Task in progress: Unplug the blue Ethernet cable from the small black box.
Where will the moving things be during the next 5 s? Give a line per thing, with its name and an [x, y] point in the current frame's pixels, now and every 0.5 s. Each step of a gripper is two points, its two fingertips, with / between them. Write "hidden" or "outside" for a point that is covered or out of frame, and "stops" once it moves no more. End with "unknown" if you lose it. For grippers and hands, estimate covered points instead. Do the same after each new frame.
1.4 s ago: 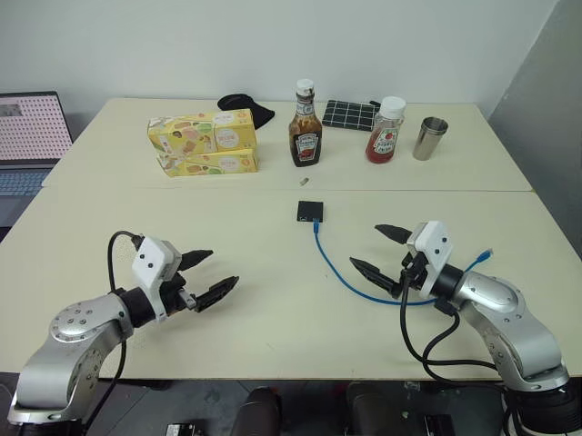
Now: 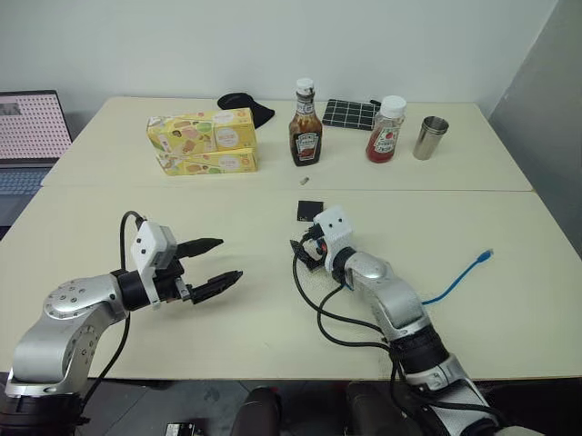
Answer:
small black box: [310, 212] [312, 209] [299, 211] [258, 243] [259, 253] [262, 260] [274, 263] [276, 271] stops
blue Ethernet cable: [393, 302] [402, 304] [406, 306] [393, 283] [393, 286] [395, 292] [403, 296] [404, 299] stops
left gripper: [224, 241]/[243, 272] [220, 239]/[241, 267] [219, 238]/[239, 259] [250, 236]/[266, 256] [256, 241]/[261, 253] [259, 249]/[264, 258] [271, 253]/[276, 263] [272, 259]/[276, 271] stops
right gripper: [322, 223]/[290, 240] [328, 221]/[311, 231] [325, 216]/[320, 221] [285, 227]/[286, 236] [285, 234]/[286, 244] [285, 238]/[287, 258] [307, 224]/[303, 264] [296, 252]/[291, 281] [292, 254]/[288, 281] [293, 256]/[290, 275] [294, 258]/[292, 269]

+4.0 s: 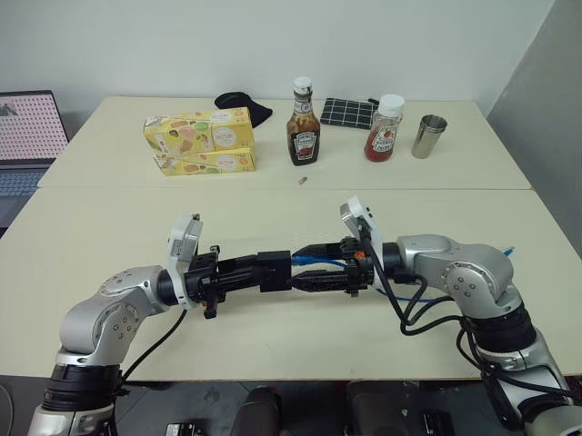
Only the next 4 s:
small black box: [275, 271] [275, 271] [275, 271] [270, 273] [255, 260] [229, 229] [208, 220] [197, 219] [195, 221]
blue Ethernet cable: [404, 299] [404, 300] [404, 301] [415, 314] [447, 304] [462, 308] [462, 307] [459, 306] [457, 305]
left gripper: [271, 259]/[276, 271] [271, 259]/[276, 271] [271, 260]/[276, 271] [267, 261]/[272, 272] [252, 250]/[257, 260] [227, 221]/[235, 228] [208, 206]/[217, 217] [189, 216]/[214, 225] [179, 236]/[215, 244]
right gripper: [292, 254]/[288, 281] [293, 256]/[290, 275] [294, 258]/[292, 269] [311, 261]/[309, 266] [375, 211]/[373, 214] [386, 204]/[382, 207] [331, 211]/[322, 238] [308, 216]/[296, 253] [311, 225]/[298, 260]

